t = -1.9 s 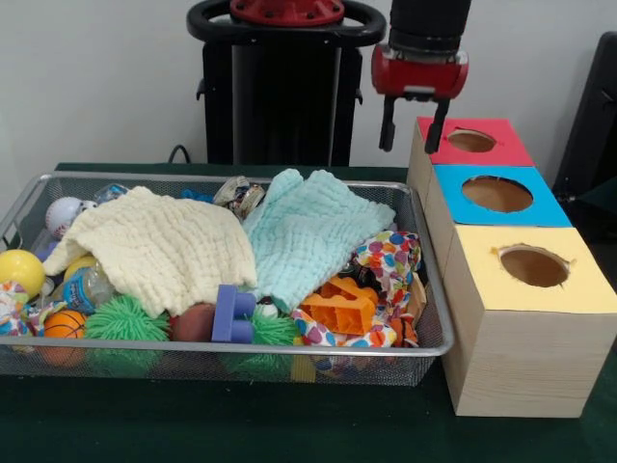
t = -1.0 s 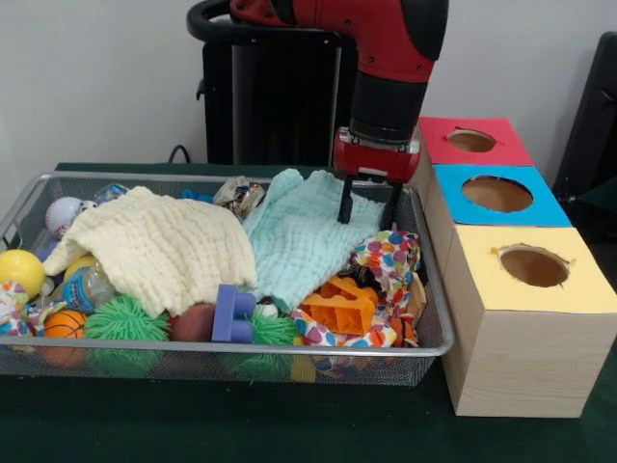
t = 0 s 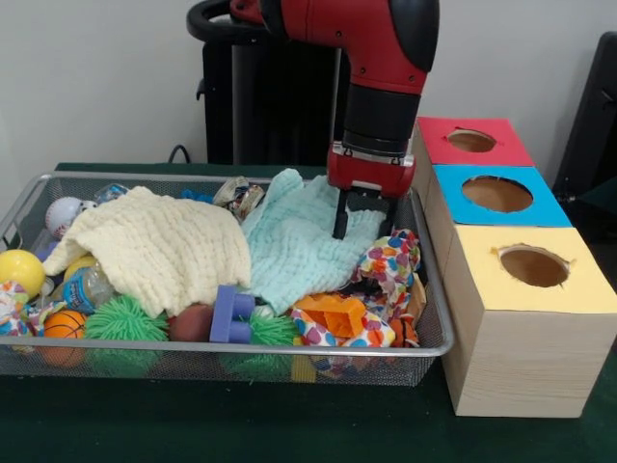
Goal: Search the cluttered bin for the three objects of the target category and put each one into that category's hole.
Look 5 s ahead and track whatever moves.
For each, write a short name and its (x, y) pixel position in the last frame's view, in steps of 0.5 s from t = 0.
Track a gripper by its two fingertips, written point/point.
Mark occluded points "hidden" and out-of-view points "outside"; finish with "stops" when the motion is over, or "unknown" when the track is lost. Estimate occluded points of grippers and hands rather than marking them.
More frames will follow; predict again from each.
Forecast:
crumpled polka-dot paper: (389, 271) (391, 269) (392, 268) (392, 268) (392, 268) (392, 268) (392, 270) (386, 277) (383, 280) (384, 279) (392, 248)
robot gripper: (338, 237)/(383, 240) (353, 229)/(396, 233) (362, 226)/(406, 231) (367, 217)/(411, 222) (371, 211)/(416, 216) (371, 223)/(418, 228) (368, 244)/(415, 250) (364, 262)/(411, 269) (376, 266)/(401, 271) (378, 265)/(399, 270) (388, 212)/(410, 216)

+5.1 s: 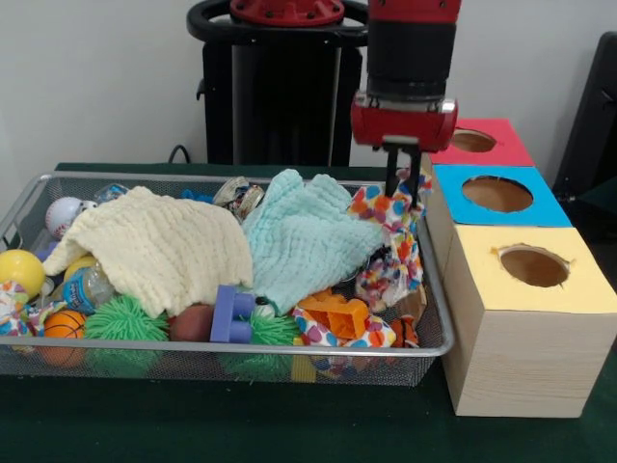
crumpled polka-dot paper: (394, 240) (454, 183) (516, 161) (536, 176) (534, 205) (531, 227) (537, 241) (543, 247) (544, 248) (543, 247) (539, 244)
robot gripper: (390, 199)/(413, 203) (453, 130)/(477, 133) (520, 101)/(543, 103) (541, 124)/(564, 126) (536, 167)/(559, 169) (526, 201)/(550, 204) (534, 227)/(559, 231) (543, 246)/(574, 252) (535, 255)/(592, 265) (533, 252)/(593, 264) (523, 246)/(582, 258)

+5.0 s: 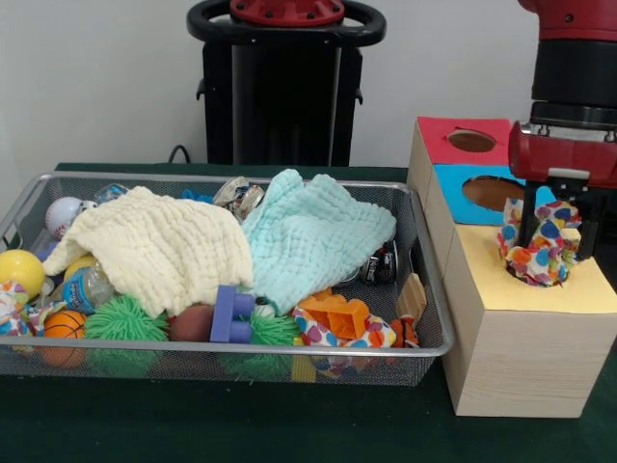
crumpled polka-dot paper: (539, 244) (541, 242) (542, 239) (547, 234) (551, 231) (551, 231) (545, 231) (532, 237) (522, 243) (524, 249) (535, 257)
robot gripper: (523, 246)/(582, 258) (529, 235)/(592, 244) (539, 222)/(603, 230) (550, 216)/(604, 222) (570, 215)/(594, 218) (574, 213)/(593, 216) (559, 212)/(577, 216) (535, 214)/(552, 218) (517, 225)/(535, 228) (516, 236)/(534, 240) (532, 264)/(550, 266)

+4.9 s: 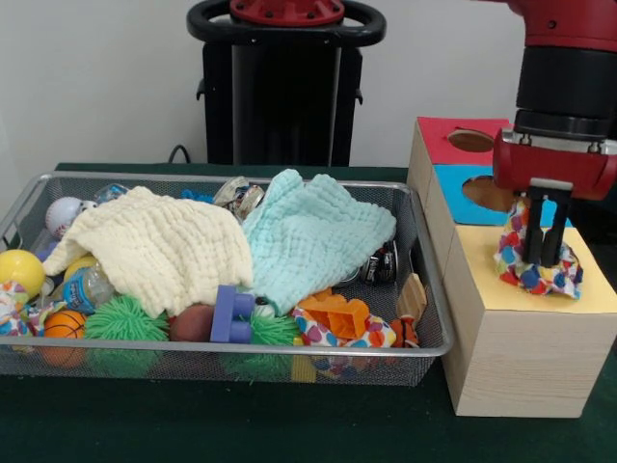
robot gripper: (530, 262)/(549, 265) (548, 274)/(567, 277) (552, 253)/(571, 257) (541, 246)/(559, 250) (526, 242)/(562, 247) (509, 242)/(564, 250) (501, 242)/(556, 254) (505, 233)/(563, 246) (513, 220)/(574, 231) (529, 215)/(568, 221) (546, 213)/(563, 217)

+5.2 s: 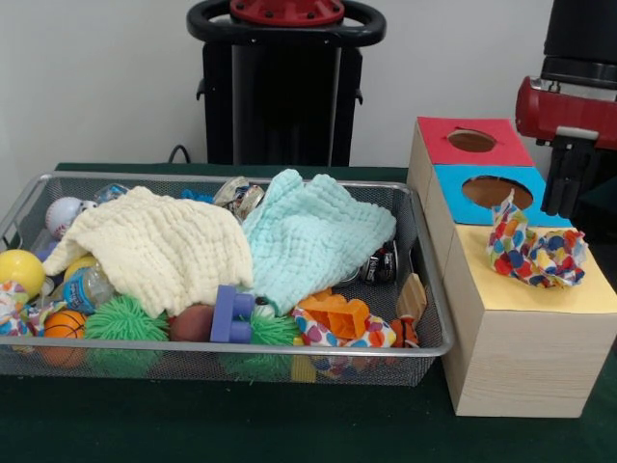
robot gripper: (549, 212)/(565, 216) (538, 223)/(555, 226) (533, 230)/(550, 233) (532, 233)/(549, 236) (533, 235)/(550, 237) (535, 235)/(553, 238) (536, 234)/(554, 237) (539, 231)/(556, 233) (547, 221)/(563, 224) (555, 218)/(571, 222) (555, 233)/(572, 236)

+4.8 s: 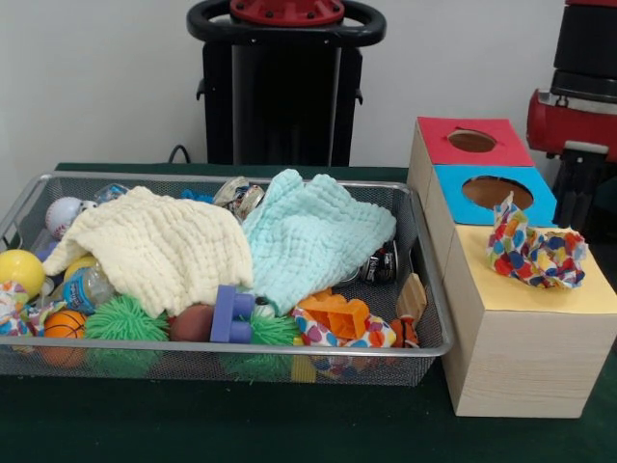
crumpled polka-dot paper: (534, 252) (533, 253) (530, 255) (530, 257) hidden hidden hidden (538, 273) stops
robot gripper: (560, 227)/(577, 231) (548, 242)/(566, 245) (538, 252)/(556, 256) (524, 265)/(543, 269) (510, 299)/(528, 303) (511, 304)/(529, 308) (518, 283)/(536, 287) (545, 233)/(563, 235) (553, 204)/(571, 206) (493, 190)/(512, 192) (455, 191)/(474, 194)

